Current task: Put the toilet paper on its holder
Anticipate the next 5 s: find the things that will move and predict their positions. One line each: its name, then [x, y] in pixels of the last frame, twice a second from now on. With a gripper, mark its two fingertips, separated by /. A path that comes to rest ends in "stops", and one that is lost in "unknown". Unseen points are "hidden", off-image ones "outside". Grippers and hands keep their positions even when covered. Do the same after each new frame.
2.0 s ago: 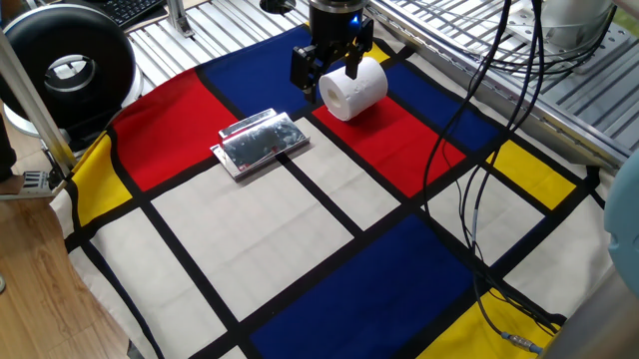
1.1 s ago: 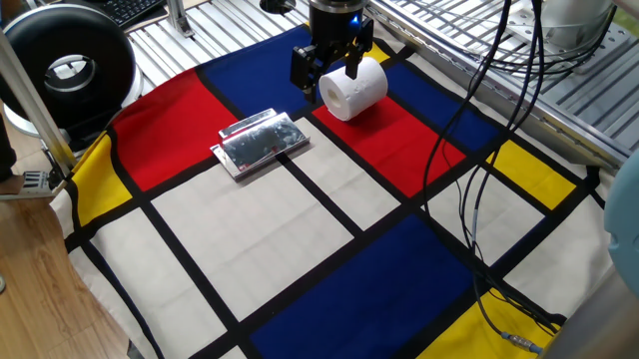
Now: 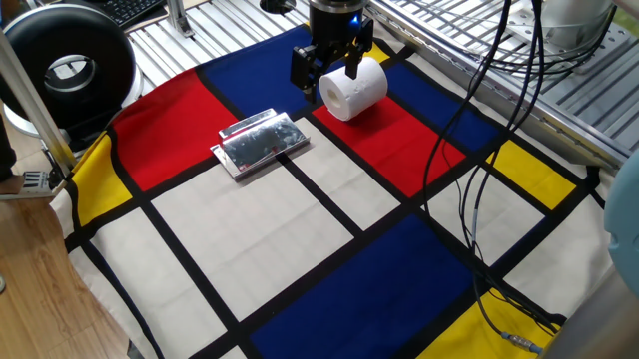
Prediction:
gripper: [311, 100]/[348, 78] [318, 106]/[341, 94] [319, 111]/[336, 103] [328, 107]/[329, 107] [325, 103]/[326, 102] [323, 100]/[324, 100] [318, 98]/[319, 98] [313, 95]/[314, 94] [313, 94]/[313, 93] [309, 84]/[310, 84] [301, 78]/[310, 72]

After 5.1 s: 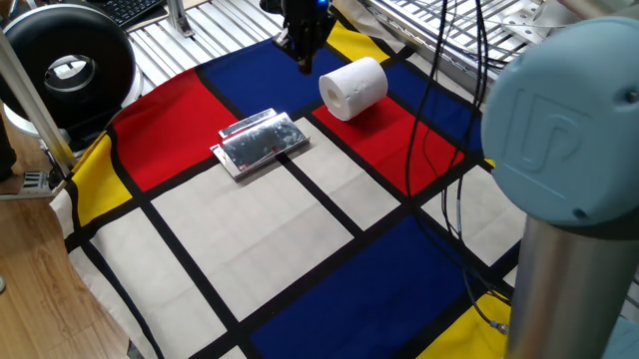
gripper: [299, 76]/[311, 69] [293, 72]/[306, 64] [291, 71]/[303, 63] [298, 64]/[308, 57] [307, 63]/[316, 55] [308, 62]/[317, 54] [317, 58]/[325, 49] [317, 59]/[326, 48] [314, 57]/[324, 41] [321, 56]/[324, 38] [322, 57]/[324, 40]

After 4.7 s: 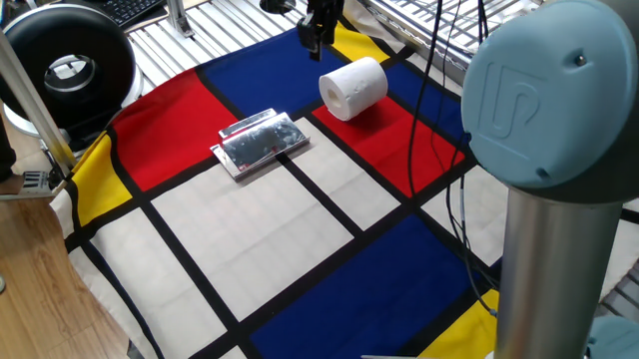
gripper: [314, 59]/[326, 43] [317, 56]/[323, 38] [322, 57]/[324, 39] [321, 57]/[324, 40] [321, 57]/[325, 38] [329, 60]/[329, 37] [335, 63]/[331, 40] [348, 66]/[340, 44] [356, 66]/[345, 44] stops

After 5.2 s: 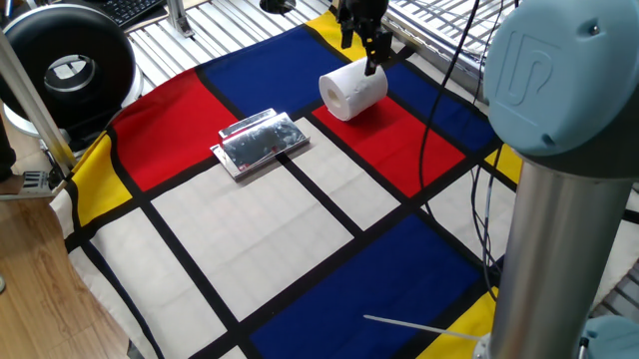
gripper: [366, 74]/[345, 50] [368, 72]/[347, 47] [368, 70]/[350, 46] [367, 69]/[349, 43] [365, 72]/[347, 46] [357, 79]/[338, 54] [353, 84]/[330, 59] [354, 85]/[331, 61] [358, 89]/[336, 66] [360, 93]/[339, 69] [357, 95]/[336, 72]

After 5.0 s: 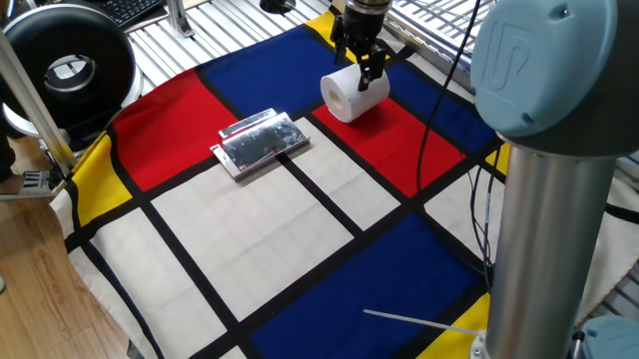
white toilet paper roll: [355, 91] [351, 88] [351, 83] stops
gripper: [359, 89]/[338, 66] [359, 93]/[339, 69] [358, 95]/[337, 72] [349, 83]/[347, 80] [347, 76]/[347, 76] [345, 78]/[345, 77] [346, 77]/[345, 76] [346, 77]/[346, 76] [345, 77]/[345, 76] [344, 74]/[344, 73] [342, 70]/[341, 69]

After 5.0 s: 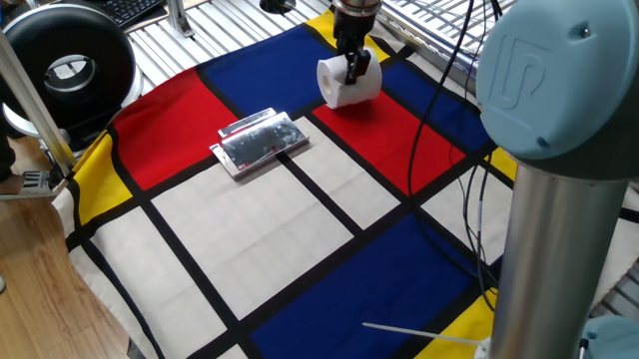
white toilet paper roll: [349, 79] [349, 79] [345, 79] [324, 80] [316, 83] [312, 85] [307, 89] [304, 91] [304, 91] [304, 91] [304, 101]
gripper: [342, 70]/[341, 69] [340, 67]/[339, 67] [340, 65]/[339, 65] [342, 66]/[342, 65] [333, 68]/[333, 68] [316, 75]/[316, 74] [311, 76]/[311, 76] [306, 80]/[305, 80] [300, 83]/[300, 83] [298, 86]/[297, 85] [299, 89]/[299, 89]

